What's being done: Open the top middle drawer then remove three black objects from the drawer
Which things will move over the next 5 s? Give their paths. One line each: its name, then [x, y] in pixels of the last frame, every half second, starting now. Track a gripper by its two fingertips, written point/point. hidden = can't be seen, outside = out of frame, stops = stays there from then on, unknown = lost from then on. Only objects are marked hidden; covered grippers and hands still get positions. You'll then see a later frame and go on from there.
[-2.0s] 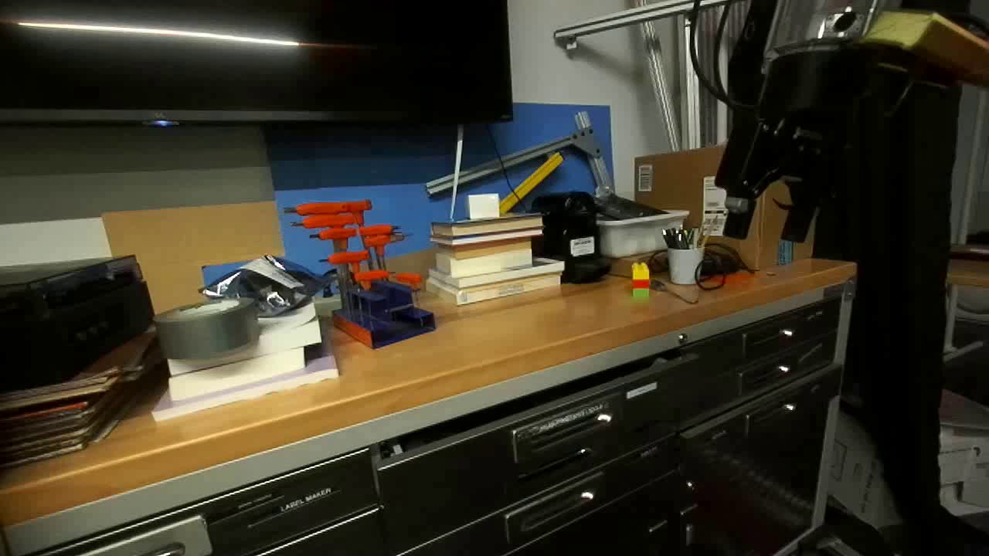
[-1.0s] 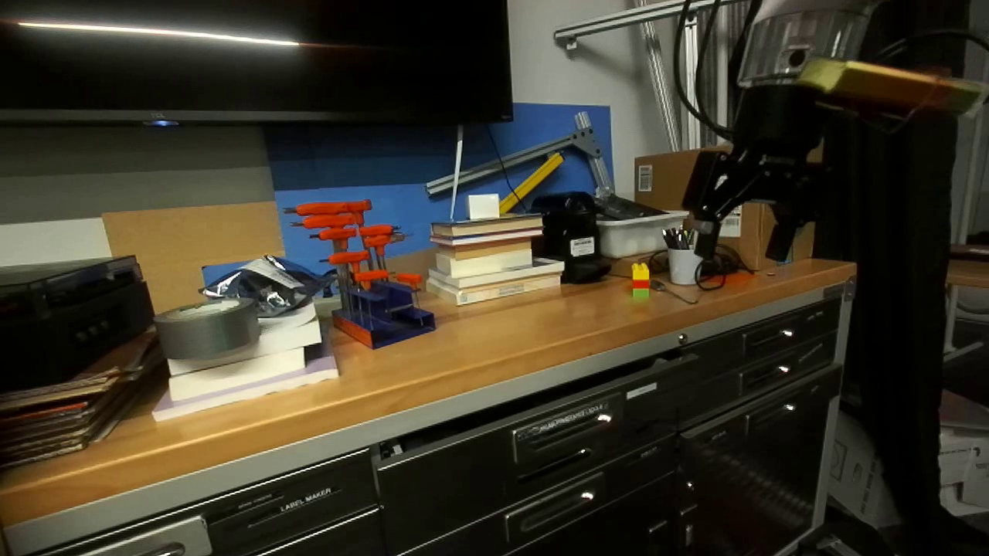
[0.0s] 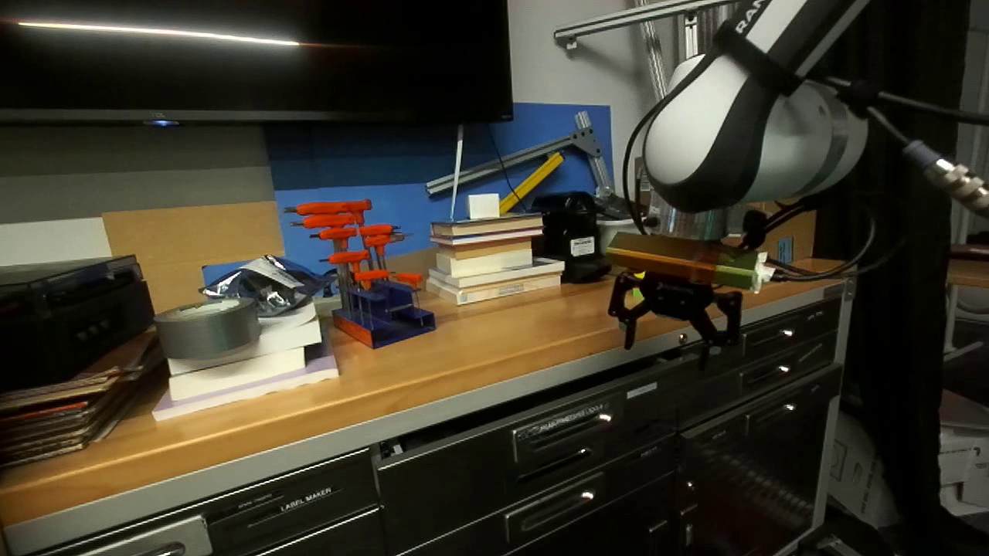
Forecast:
black metal drawer: [538, 446] [538, 446] [538, 446] [538, 446] [538, 446] [538, 446] [538, 447] [544, 452] [555, 461] [583, 468] [609, 471]
flat black plastic clip: hidden hidden hidden hidden hidden hidden hidden hidden hidden [538, 414] [564, 432]
gripper: [699, 366]/[631, 348] [683, 386]/[629, 356] [671, 396]/[625, 363] [657, 406]/[614, 373] [648, 414]/[607, 381] [640, 415]/[602, 380] [644, 425]/[606, 389] [674, 431]/[627, 405] [726, 432]/[670, 416] [798, 446]/[730, 431] [870, 459]/[791, 443]

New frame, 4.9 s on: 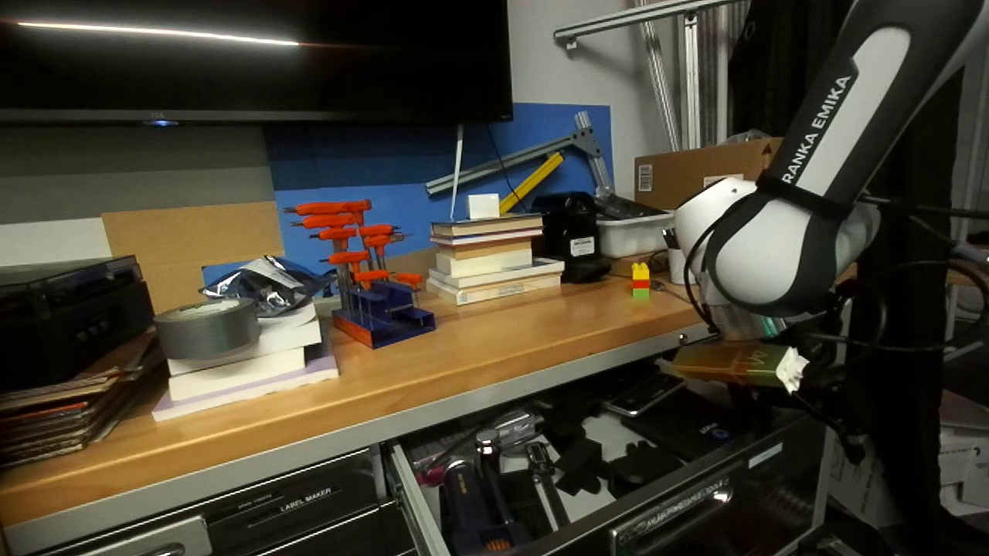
gripper: [854, 457]/[778, 441] [866, 441]/[785, 429] [795, 393]/[718, 388] [711, 394]/[640, 391] [654, 415]/[591, 416] [617, 422]/[566, 429] [599, 425]/[553, 435] [592, 429]/[547, 442] [594, 432]/[551, 447] stops

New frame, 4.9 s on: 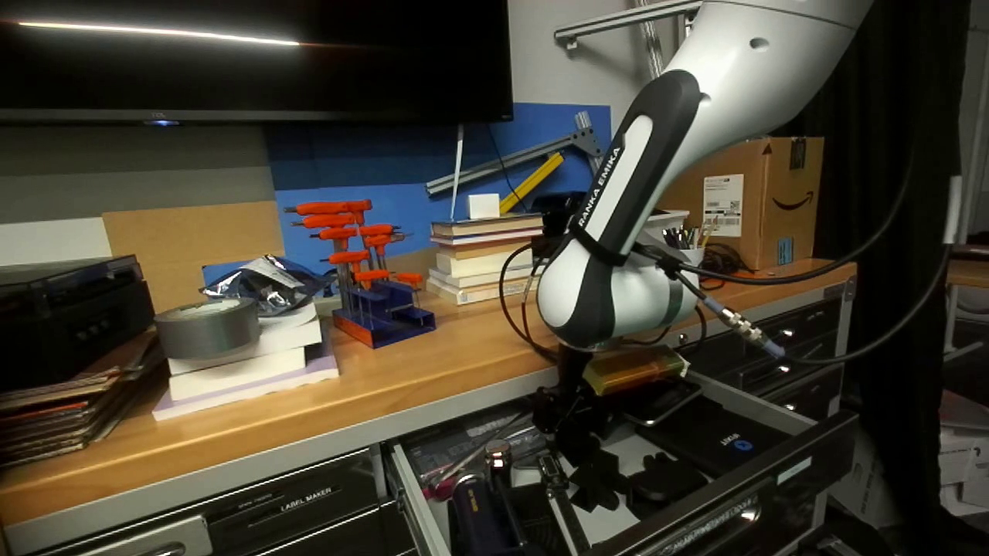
flat black plastic clip: [576, 443] [587, 439] [596, 430] [593, 387] [591, 344] [553, 324] [514, 313] [492, 316] [482, 315] [472, 318] [471, 319]
gripper: [597, 435]/[554, 452] [588, 439]/[568, 446] [602, 437]/[596, 439] [616, 399]/[610, 401] [601, 351]/[595, 353] [558, 321]/[552, 323] [516, 322]/[511, 323] [498, 321]/[493, 323] [508, 313]/[483, 322] [511, 304]/[467, 317] [506, 299]/[460, 304]

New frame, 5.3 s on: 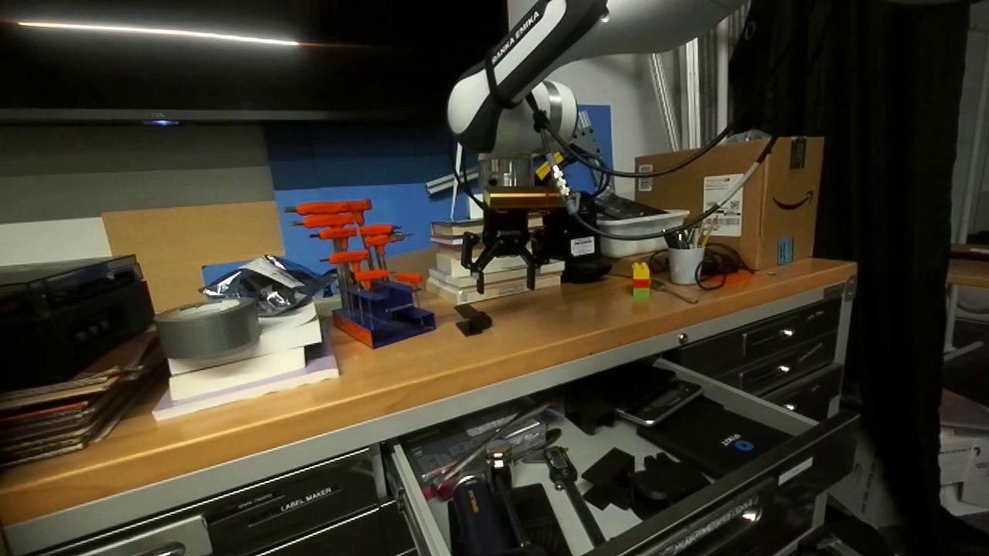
gripper: [531, 289]/[485, 294] [574, 295]/[525, 302] [619, 337]/[568, 350] [632, 384]/[583, 399] [627, 390]/[579, 403] [623, 399]/[576, 411] [618, 401]/[572, 413] [611, 402]/[565, 413] [602, 406]/[556, 415] [608, 412]/[561, 421] [613, 426]/[579, 433]

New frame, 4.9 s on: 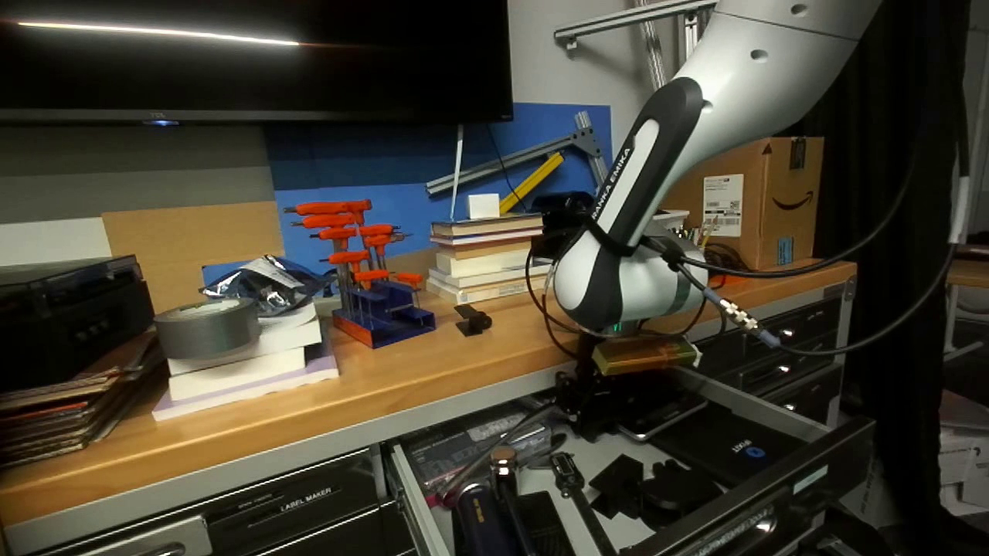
boxy black plastic bracket: [596, 419] [598, 420] [604, 410] [611, 377] [602, 327] [576, 301] [547, 300] [518, 307] stops
gripper: [613, 425]/[576, 432] [614, 428]/[584, 434] [619, 418]/[588, 427] [628, 378]/[597, 389] [631, 324]/[598, 338] [597, 302]/[566, 312] [562, 310]/[533, 317] [535, 314]/[507, 319] [545, 309]/[506, 316] [569, 304]/[524, 315] [592, 294]/[540, 307]

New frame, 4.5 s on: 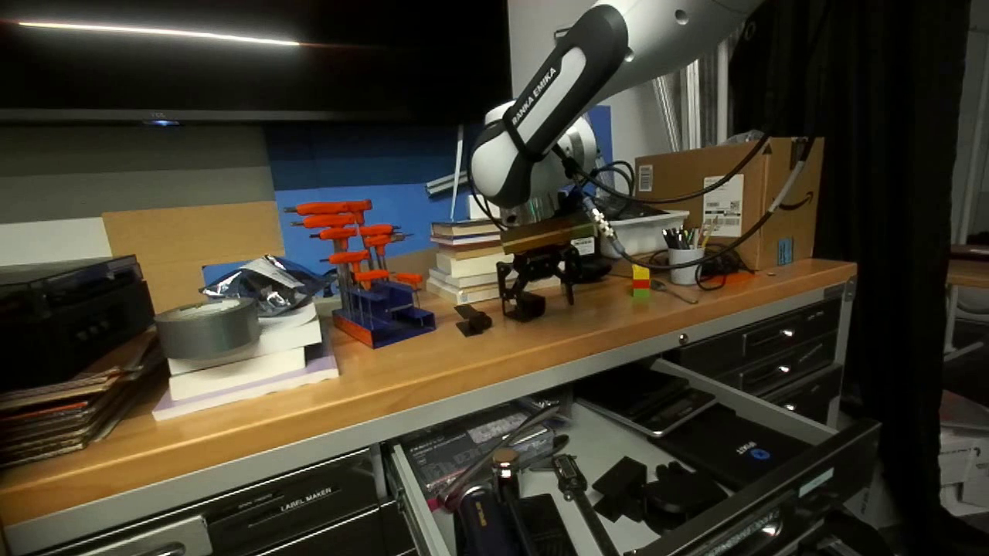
gripper: [570, 303]/[525, 315] [594, 295]/[542, 307] [633, 340]/[569, 349] [651, 405]/[585, 396] [656, 441]/[590, 421] [630, 477]/[565, 449] [624, 499]/[560, 467] [621, 491]/[559, 461] [629, 483]/[568, 454] [639, 484]/[577, 456] [637, 492]/[575, 463]

